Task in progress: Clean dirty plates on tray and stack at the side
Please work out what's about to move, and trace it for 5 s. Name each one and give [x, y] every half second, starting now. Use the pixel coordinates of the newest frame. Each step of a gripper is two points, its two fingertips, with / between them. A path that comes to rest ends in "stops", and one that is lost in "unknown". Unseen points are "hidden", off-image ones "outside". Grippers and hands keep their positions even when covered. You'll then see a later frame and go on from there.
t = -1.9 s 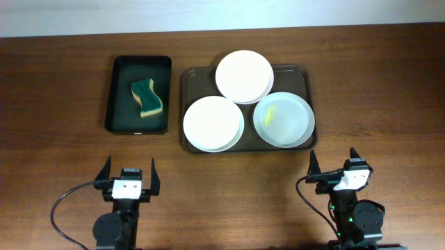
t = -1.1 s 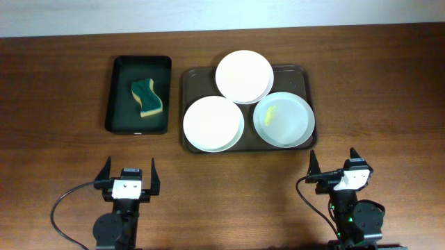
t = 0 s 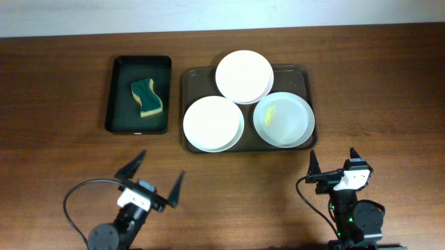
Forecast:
robot's left gripper: [144, 151]/[180, 168] [156, 162]/[193, 199] [156, 111]/[192, 151] [178, 98]/[213, 127] [162, 76]/[199, 94] [127, 79]/[164, 70] [128, 97]/[156, 81] [132, 105]/[155, 93] [148, 104]/[151, 102] [136, 97]/[148, 92] [132, 114]/[159, 102]

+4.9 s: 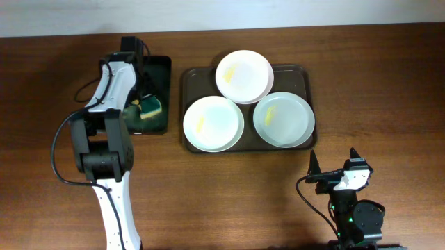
green and yellow sponge: [147, 101] [143, 103] [140, 104] [138, 88] [137, 78] [138, 84] [139, 85] [138, 83] [136, 77] [194, 112] [216, 133]
robot's left gripper: [129, 107]/[155, 96] [148, 112]/[152, 109] [134, 105]/[143, 101] [132, 83]/[132, 83] [143, 92]/[143, 92] [141, 85]/[142, 85] [147, 82]/[147, 82] [137, 79]/[137, 79] [135, 72]/[135, 72] [212, 112]/[213, 112] [221, 135]/[221, 135]

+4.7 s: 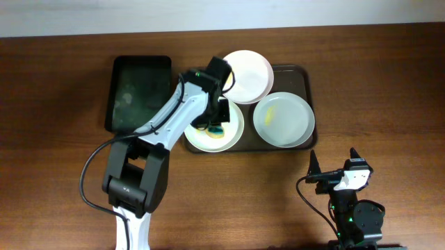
robot's left gripper: [217, 124]/[217, 124] [216, 135]/[225, 134] [209, 129]/[215, 128] [211, 129]/[216, 128] [211, 129]/[216, 128] [211, 129]/[216, 128] [211, 128]/[215, 128] [213, 128]/[214, 128] [219, 123]/[221, 123] [214, 127]/[215, 126] [197, 119]/[198, 119]
robot's right gripper: [313, 151]/[350, 149] [313, 150]/[350, 148] [301, 150]/[338, 136] [290, 93]/[312, 85] [252, 92]/[267, 91] [238, 111]/[246, 109] [234, 115]/[240, 113] [237, 116]/[238, 116] [238, 115]/[238, 115] [242, 115]/[242, 115] [243, 115]/[243, 115]

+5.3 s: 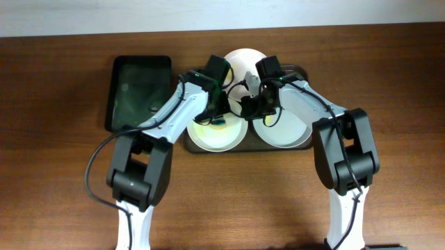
green and yellow sponge: [217, 120] [211, 127] [201, 128] [210, 131] [193, 128] [175, 112] [165, 109] [154, 110] [151, 111] stops
cream white plate: [218, 124] [218, 124] [218, 124] [218, 124] [219, 121] [222, 112] [231, 90] [234, 71] [242, 87] [303, 61] [346, 72]
robot's left gripper: [216, 116]/[216, 115] [210, 126]/[211, 126] [196, 122]/[197, 122] [214, 129]/[215, 129] [188, 130]/[188, 130] [168, 104]/[169, 103] [164, 104]/[165, 104] [151, 105]/[152, 104] [147, 107]/[148, 107] stops
robot's right gripper: [243, 115]/[243, 115] [244, 115]/[244, 115] [244, 115]/[244, 115] [244, 115]/[244, 115] [241, 117]/[241, 117] [247, 109]/[247, 109] [256, 70]/[256, 70] [250, 52]/[250, 52] [253, 75]/[253, 75] [345, 68]/[345, 68] [373, 86]/[373, 86]

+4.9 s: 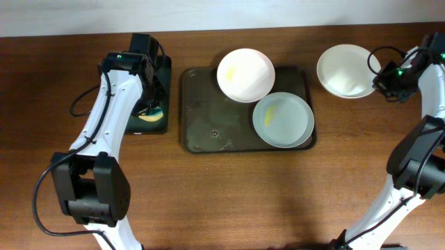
green and yellow sponge: [151, 112] [151, 112] [153, 112] [167, 110] [174, 110] [174, 109] [178, 110] [194, 115] [210, 119] [197, 125] [201, 124]
cream white plate: [348, 71] [334, 79] [337, 80] stops
pale pink plate: [246, 75] [246, 75] [246, 75] [246, 75] [238, 83] [226, 96] [216, 107] [216, 111] [216, 116] [213, 119] [213, 118]
robot's left gripper: [147, 108]/[148, 107] [147, 108]/[148, 107] [148, 108]/[149, 107] [167, 105]/[168, 105] [171, 104]/[172, 104] [171, 103]/[172, 103] [174, 101]/[175, 101] [209, 111]/[209, 111] [215, 116]/[215, 115] [189, 127]/[190, 127] [188, 118]/[212, 113]
robot's right gripper: [374, 86]/[374, 86] [349, 88]/[358, 94] [311, 62]/[329, 68] [269, 70]/[289, 67] [270, 78]/[276, 78] [245, 86]/[245, 86] [242, 101]/[242, 101] [240, 106]/[240, 106] stops

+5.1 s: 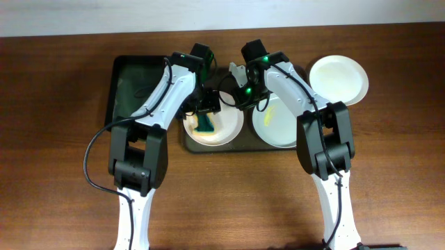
green and yellow sponge: [203, 123] [202, 124] [204, 125] [194, 121] [200, 121] [210, 124] [203, 123] [182, 113] [167, 103] [159, 103] [158, 103]
pale pink plate: [213, 118] [213, 118] [213, 118] [212, 117] [213, 117] [214, 117] [213, 116] [217, 106] [230, 86] [239, 62] [241, 53]
robot's left gripper: [188, 118]/[214, 113] [202, 117]/[203, 117] [204, 121]/[204, 121] [188, 120]/[188, 120] [210, 111]/[210, 111] [214, 119]/[214, 119] [190, 123]/[190, 123] [173, 104]/[173, 104] [158, 95]/[158, 95] [150, 95]/[150, 95] [150, 95]/[150, 95]
robot's right gripper: [238, 106]/[238, 106] [238, 106]/[238, 106] [238, 106]/[238, 106] [237, 106]/[237, 106] [238, 105]/[238, 105] [238, 104]/[238, 104] [238, 104]/[238, 104] [241, 102]/[241, 102] [262, 58]/[262, 58] [254, 39]/[254, 39] [256, 34]/[256, 34]

